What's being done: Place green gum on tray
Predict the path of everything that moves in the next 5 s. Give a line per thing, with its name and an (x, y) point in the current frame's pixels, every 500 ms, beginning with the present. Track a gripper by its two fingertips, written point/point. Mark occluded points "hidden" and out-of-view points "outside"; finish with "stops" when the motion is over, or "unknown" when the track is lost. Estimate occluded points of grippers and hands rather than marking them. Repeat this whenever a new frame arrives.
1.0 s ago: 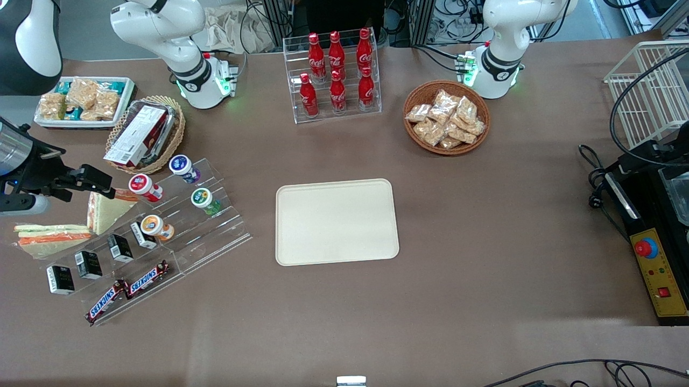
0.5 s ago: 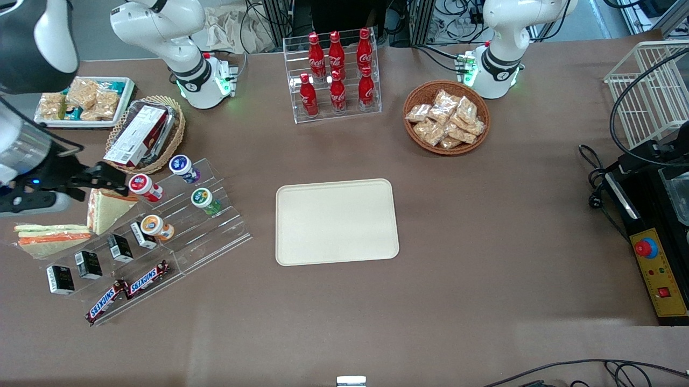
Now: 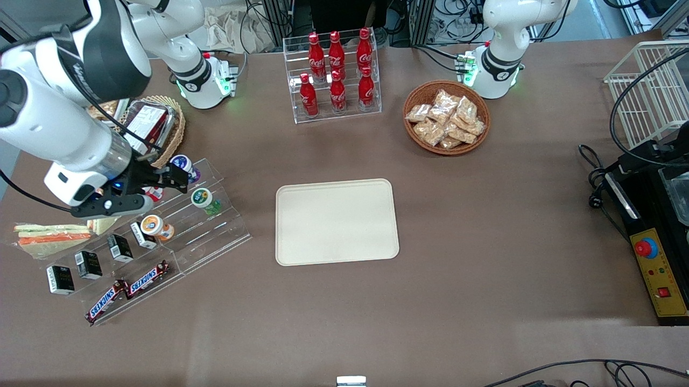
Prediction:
green gum bottle: (207, 201) (207, 201) (207, 201) (207, 201) (205, 201) (197, 199) (188, 198) (165, 187) (223, 185) (269, 199) (284, 205)
gripper: (146, 195)/(184, 189) (166, 204)/(200, 199) (179, 202)/(211, 198) (185, 199)/(215, 195) (190, 197)/(218, 193) (197, 198)/(215, 195) (183, 195)/(203, 192) (143, 177)/(168, 173) (214, 170)/(237, 172) (258, 191)/(278, 194) (277, 198)/(294, 200)

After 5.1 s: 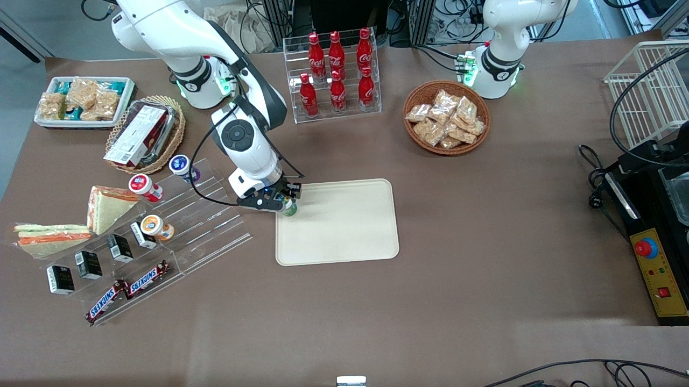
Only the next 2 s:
gripper: (278, 198)/(295, 200) (280, 195)/(301, 198) (277, 195)/(303, 199) (242, 193)/(274, 196) (153, 170)/(191, 175)

